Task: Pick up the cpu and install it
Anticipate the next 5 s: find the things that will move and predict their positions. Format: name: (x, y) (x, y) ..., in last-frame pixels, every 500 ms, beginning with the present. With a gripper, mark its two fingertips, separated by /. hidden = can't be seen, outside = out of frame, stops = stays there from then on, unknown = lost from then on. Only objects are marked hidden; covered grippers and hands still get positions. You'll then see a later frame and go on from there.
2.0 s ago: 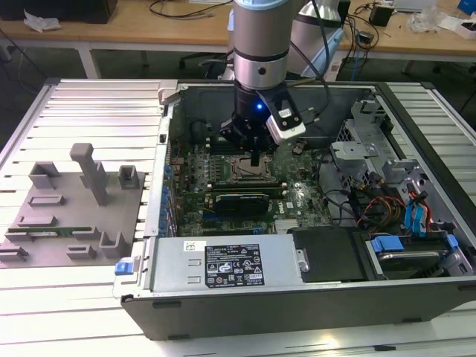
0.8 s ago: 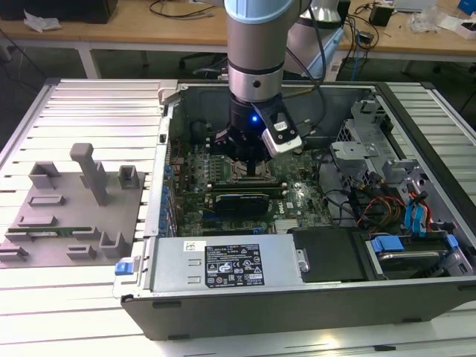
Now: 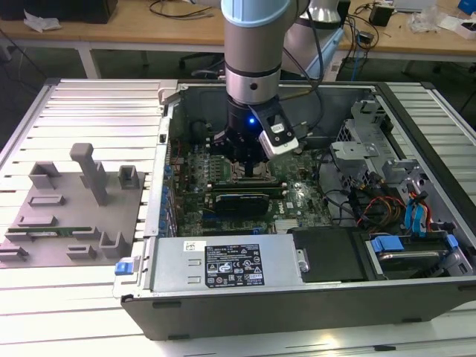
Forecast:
gripper: (249, 175)/(249, 175) (245, 175)/(245, 175) (243, 176)/(243, 176) (241, 177)/(241, 177) (238, 178)/(238, 178) (238, 181)/(238, 181) (238, 181)/(238, 181) (237, 179)/(237, 179) (234, 180)/(234, 180) stops

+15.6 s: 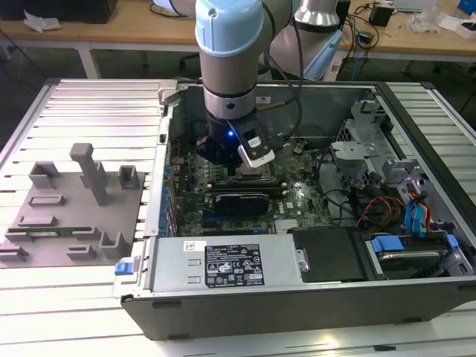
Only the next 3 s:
gripper: (232, 174)/(231, 174) (231, 171)/(231, 171) (231, 169)/(231, 169) (236, 169)/(236, 169) (248, 169)/(248, 169) (250, 164)/(250, 164) (251, 162)/(251, 162)

